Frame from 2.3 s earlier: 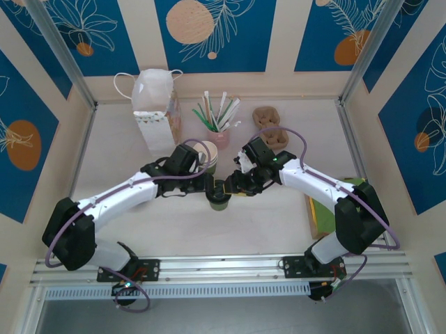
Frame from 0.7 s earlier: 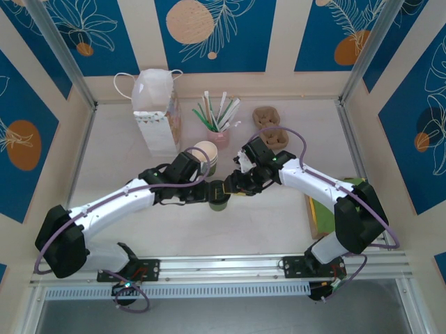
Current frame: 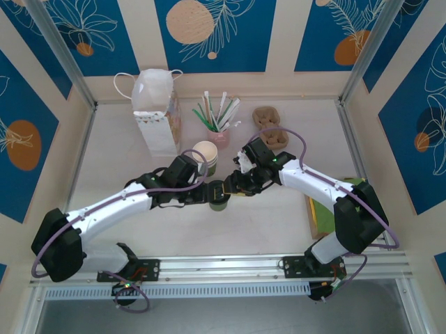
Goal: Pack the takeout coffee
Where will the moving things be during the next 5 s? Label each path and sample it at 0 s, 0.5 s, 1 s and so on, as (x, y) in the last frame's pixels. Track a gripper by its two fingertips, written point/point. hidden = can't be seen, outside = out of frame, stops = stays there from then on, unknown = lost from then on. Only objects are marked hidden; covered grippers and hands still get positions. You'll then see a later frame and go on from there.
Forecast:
white paper bag: (157, 114) (157, 114) (157, 114) (157, 114) (157, 114) (157, 114) (157, 114) (157, 114) (157, 124) (156, 139) (156, 157)
robot's left gripper: (206, 199)/(213, 198) (205, 197)/(213, 196) (205, 185)/(219, 184) (192, 165)/(217, 164) (170, 143)/(196, 141) (162, 131)/(188, 130) (167, 126)/(191, 125) (157, 103)/(170, 104) (169, 104)/(170, 105) (167, 118)/(167, 118) (170, 147)/(170, 147)
robot's right gripper: (226, 192)/(234, 194) (226, 192)/(236, 193) (225, 181)/(238, 183) (236, 155)/(259, 158) (240, 141)/(263, 146) (231, 136)/(254, 139) (241, 137)/(265, 140) (244, 139)/(269, 142) (248, 145)/(273, 149) (247, 146)/(270, 150) (242, 146)/(265, 150)

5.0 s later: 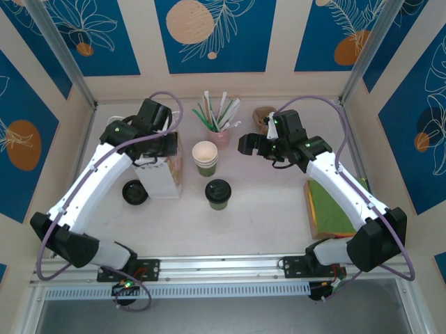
white paper bag: (156, 157) (157, 165) (158, 170) (158, 170) (158, 170) (158, 170) (158, 170) (167, 170) (178, 170) (177, 172) (158, 172)
brown pulp cup carrier: (270, 127) (270, 127) (270, 127) (270, 127) (272, 131) (271, 152) (265, 173) stops
brown pulp cup carrier: (270, 129) (270, 129) (270, 129) (270, 129) (272, 132) (271, 154) (265, 175) stops
robot's left gripper: (170, 147)/(170, 147) (172, 164)/(172, 164) (158, 166)/(184, 167) (151, 149)/(180, 149) (140, 144)/(171, 143) (140, 144)/(171, 144) (148, 144)/(178, 143) (177, 144)/(201, 145) (236, 152)/(252, 157) (234, 154)/(250, 160) (201, 146)/(221, 151)
robot's right gripper: (242, 146)/(265, 150) (242, 147)/(265, 151) (256, 142)/(279, 147) (261, 131)/(279, 136) (253, 140)/(271, 144) (248, 162)/(267, 166) (235, 188)/(255, 190) (251, 171)/(272, 177) (283, 167)/(303, 180) (283, 173)/(302, 185) (266, 170)/(286, 180)

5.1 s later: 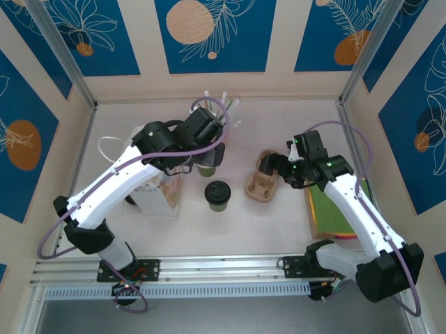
robot's left gripper: (195, 146)/(216, 151) (180, 143)/(208, 149) (156, 137)/(189, 141) (214, 134)/(242, 142) (248, 154)/(266, 161) (260, 170)/(272, 174) (265, 171)/(275, 176) (265, 171)/(275, 175) (264, 171)/(273, 175) stops
robot's right gripper: (263, 169)/(283, 177) (255, 166)/(276, 173) (254, 164)/(276, 172) (272, 160)/(293, 171) (292, 170)/(314, 184) (292, 180)/(314, 195) stops

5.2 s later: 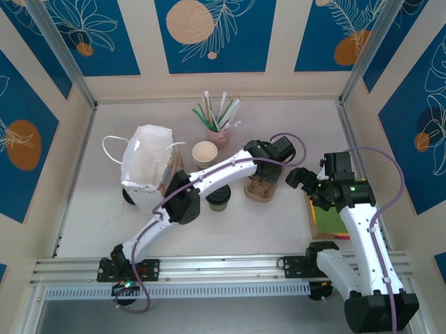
brown pulp cup carrier: (265, 176) (265, 176) (263, 177) (257, 190) (255, 194) stops
brown pulp cup carrier: (265, 177) (265, 177) (263, 179) (257, 191) stops
robot's left gripper: (262, 172)/(272, 177) (261, 174)/(270, 178) (260, 176)/(267, 179) (251, 187)/(259, 190) (249, 189)/(261, 194) (249, 193)/(259, 197) (250, 192)/(260, 196) (248, 191)/(259, 195) (247, 191)/(258, 195) stops
robot's right gripper: (292, 181)/(313, 196) (292, 181)/(313, 196) (292, 181)/(313, 196) (291, 181)/(313, 196) (291, 181)/(313, 196) (290, 180)/(310, 195) (289, 180)/(310, 195) (290, 180)/(310, 195) (290, 180)/(310, 195) (290, 180)/(310, 195) (283, 189)/(299, 203)

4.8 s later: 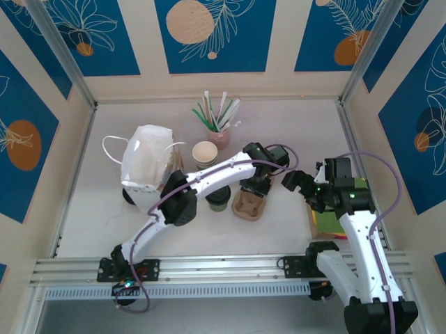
brown pulp cup carrier: (255, 194) (256, 192) (257, 192) (257, 192) (258, 191) (258, 190) (256, 182) (251, 162) (245, 143) (220, 121) (192, 98)
robot's left gripper: (249, 191)/(256, 194) (250, 188)/(257, 191) (251, 189)/(258, 191) (252, 189)/(259, 192) (253, 189)/(260, 191) (253, 189)/(260, 191) (253, 185)/(260, 187) (255, 170)/(262, 172) (243, 147)/(252, 150) (214, 122)/(224, 126) (181, 99)/(191, 102)
robot's right gripper: (286, 183)/(306, 197) (279, 194)/(292, 207) (278, 195)/(282, 201) (280, 185)/(283, 191) (278, 183)/(281, 189) (277, 186)/(280, 192) (278, 184)/(281, 191) (281, 171)/(289, 185) (279, 160)/(291, 176) (257, 157)/(273, 169) (245, 159)/(263, 170)

